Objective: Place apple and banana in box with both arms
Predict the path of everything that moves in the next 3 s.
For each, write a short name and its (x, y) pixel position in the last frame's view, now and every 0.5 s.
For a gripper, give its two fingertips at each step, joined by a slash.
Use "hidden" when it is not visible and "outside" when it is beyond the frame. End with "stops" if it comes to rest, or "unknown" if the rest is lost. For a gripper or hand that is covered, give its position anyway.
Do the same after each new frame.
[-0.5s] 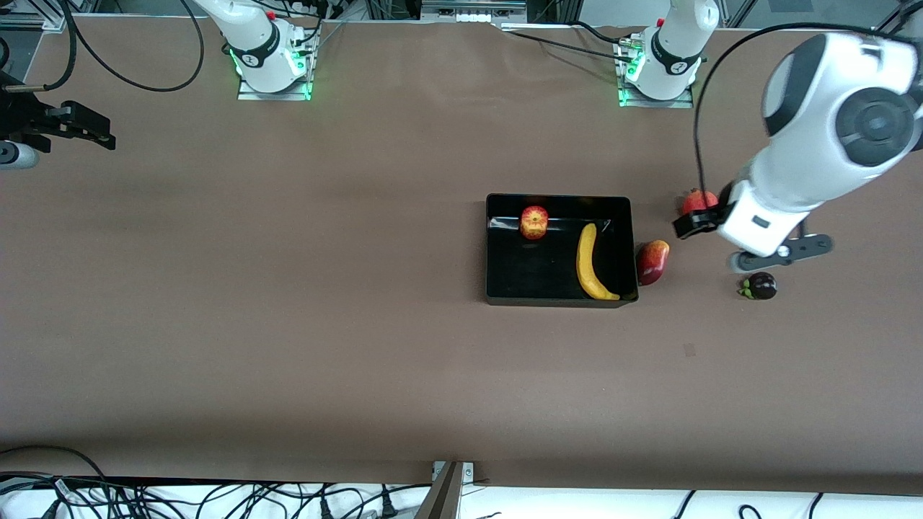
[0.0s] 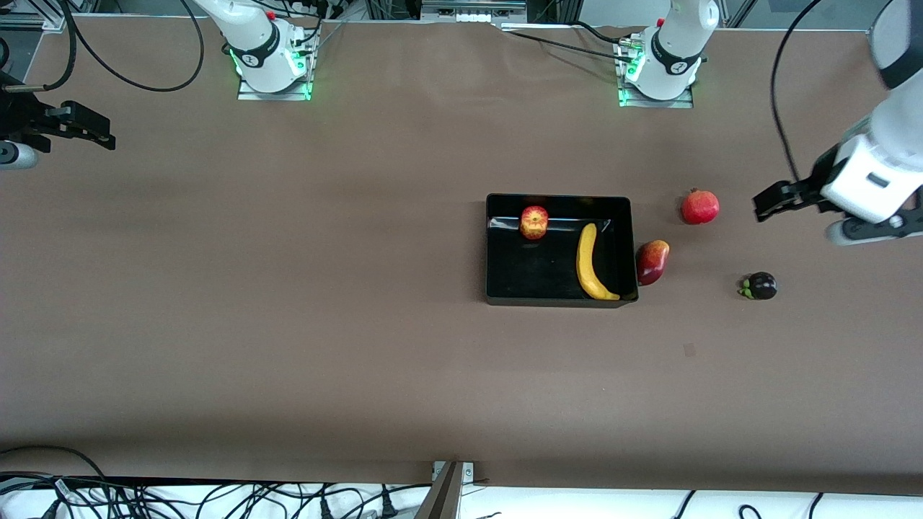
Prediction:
robot's left gripper: (757, 217)/(813, 208) (809, 202)/(869, 194) (816, 197)/(878, 189) (820, 196)/(880, 188) (810, 194)/(872, 189) (809, 194)/(870, 189) (803, 191)/(865, 189)

